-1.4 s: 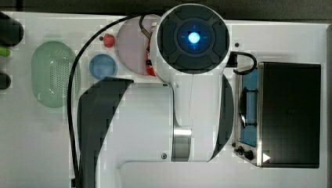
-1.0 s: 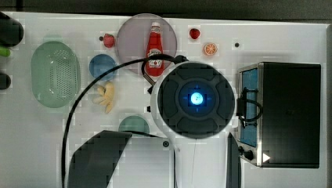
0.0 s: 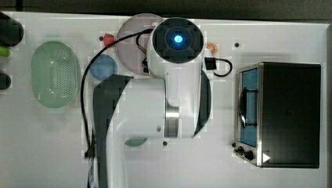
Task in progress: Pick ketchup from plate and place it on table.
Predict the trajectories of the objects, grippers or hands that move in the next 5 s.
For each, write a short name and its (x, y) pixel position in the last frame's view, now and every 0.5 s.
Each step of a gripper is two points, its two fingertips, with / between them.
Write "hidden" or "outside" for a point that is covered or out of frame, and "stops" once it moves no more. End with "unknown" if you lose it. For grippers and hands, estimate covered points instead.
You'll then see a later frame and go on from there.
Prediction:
gripper: (178, 92)/(155, 73) (177, 84)/(153, 71) (178, 68)/(154, 61) (173, 65)/(151, 60) (169, 55)/(148, 53) (168, 53)/(149, 52) (166, 51)/(152, 50) (169, 55)/(153, 53) (185, 60)/(165, 55) (191, 84)/(173, 78) (182, 123)/(167, 118)

